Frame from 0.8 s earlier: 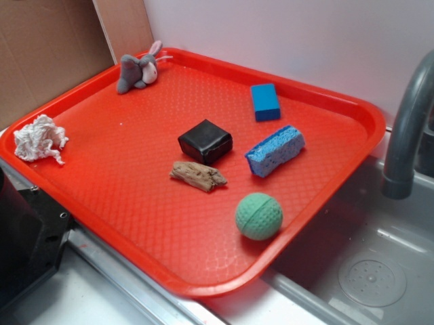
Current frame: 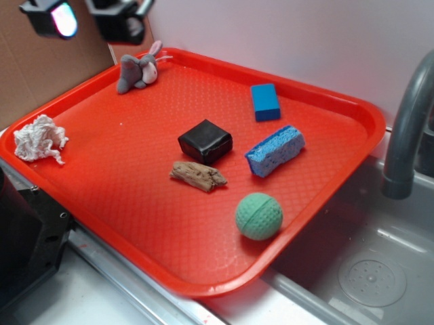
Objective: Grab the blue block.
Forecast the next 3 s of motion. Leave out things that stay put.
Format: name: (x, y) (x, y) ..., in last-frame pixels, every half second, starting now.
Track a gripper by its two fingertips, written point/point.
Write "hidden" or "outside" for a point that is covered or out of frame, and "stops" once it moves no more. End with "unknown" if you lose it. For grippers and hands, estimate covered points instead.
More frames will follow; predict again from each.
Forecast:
blue block: (265, 102) (265, 102) (265, 102) (265, 102) (266, 102) (195, 65) (124, 28)
robot's right gripper: (80, 43)/(133, 48) (135, 58)/(192, 47) (172, 92)/(228, 88) (226, 103)/(280, 98) (246, 106)/(295, 103) (223, 100)/(261, 100) (124, 36)/(159, 31)

